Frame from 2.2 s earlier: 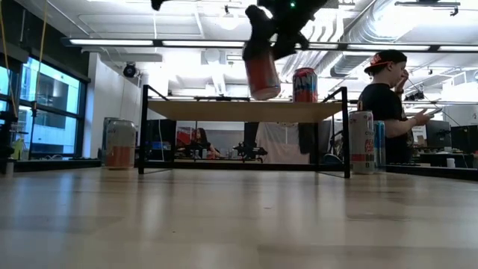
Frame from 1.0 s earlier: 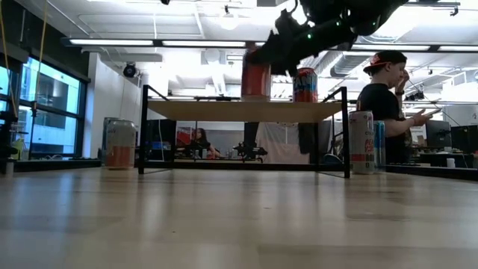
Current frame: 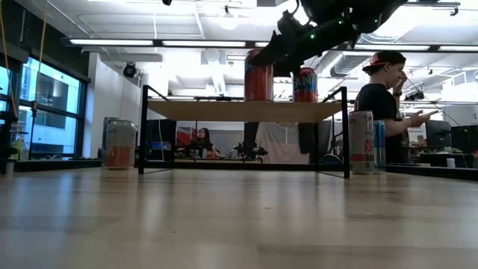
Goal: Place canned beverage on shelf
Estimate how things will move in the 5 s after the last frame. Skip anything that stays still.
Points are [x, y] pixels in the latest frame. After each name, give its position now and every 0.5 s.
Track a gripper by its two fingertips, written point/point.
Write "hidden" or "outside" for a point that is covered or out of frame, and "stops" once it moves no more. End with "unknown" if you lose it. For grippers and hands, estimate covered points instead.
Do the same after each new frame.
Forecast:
orange Fanta can: [258, 78] [260, 78] [262, 79] [262, 79] [262, 79] [261, 79] [260, 80] [259, 81] [259, 81] [265, 76] [292, 54]
robot's right gripper: [252, 63]/[259, 75] [268, 54]/[275, 66] [285, 26]/[297, 56] [281, 20]/[296, 54] [270, 42]/[301, 57] [242, 63]/[275, 73] [243, 71]/[274, 79] [245, 75]/[275, 83] [244, 78]/[272, 85] [249, 74]/[271, 77] [287, 43]/[304, 54]

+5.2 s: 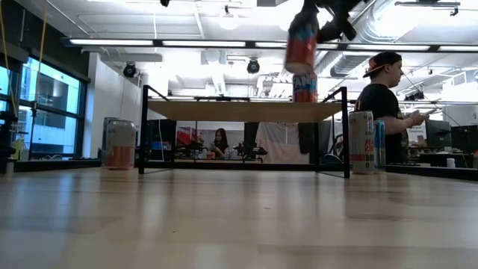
orange Fanta can: [302, 47] [305, 70] [307, 79] [307, 80] [308, 81] [299, 81] stops
robot's right gripper: [291, 34]/[305, 47] [293, 62]/[303, 70] [295, 74]/[306, 81] [295, 73]/[306, 81] [295, 74]/[308, 83] [288, 80]/[302, 90] [298, 79]/[314, 91] [309, 42]/[323, 62] outside/[304, 10] outside/[274, 21] [249, 44]/[258, 52]

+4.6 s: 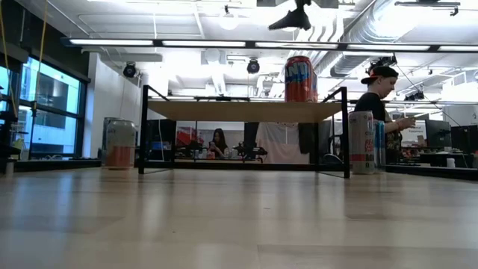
robot's right gripper: [257, 3]/[267, 29] [256, 54]/[259, 55] [270, 68]/[270, 68] [278, 66]/[278, 66] [285, 65]/[285, 65] [286, 64]/[286, 64] [288, 69]/[288, 69] [290, 64]/[290, 64] [278, 58]/[278, 58] [281, 70]/[281, 70] [288, 69]/[288, 69]

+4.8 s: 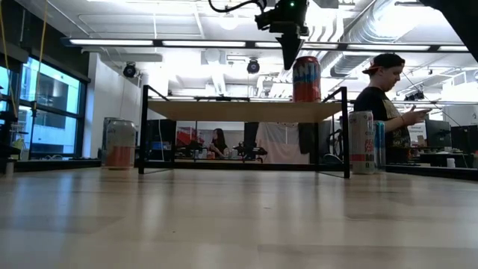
robot's right gripper: [288, 70]/[288, 70] [290, 69]/[290, 69] [276, 59]/[276, 59] [310, 50]/[310, 50] [282, 57]/[282, 57] [288, 69]/[288, 69] [289, 72]/[289, 72] [298, 75]/[298, 75] [307, 72]/[307, 72] [306, 73]/[306, 73] [304, 30]/[304, 30]

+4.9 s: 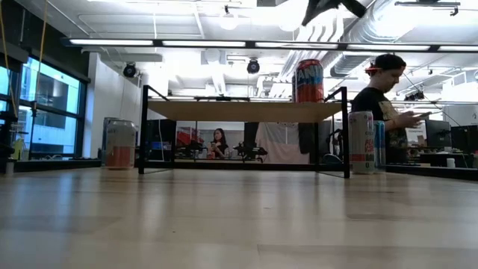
robot's right gripper: [302, 27]/[302, 27] [304, 79]/[304, 79] [294, 104]/[294, 104] [296, 101]/[296, 101] [297, 99]/[297, 99] [292, 94]/[292, 94] [300, 34]/[300, 34] outside outside outside outside

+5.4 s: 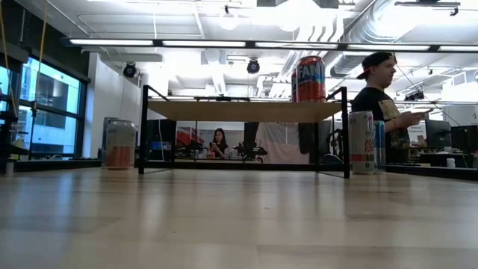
robot's left gripper: outside outside outside outside outside outside outside outside outside [227, 16]/outside [220, 24]/outside
robot's right gripper: outside outside outside outside outside outside outside outside outside/[269, 7] outside/[261, 8] outside

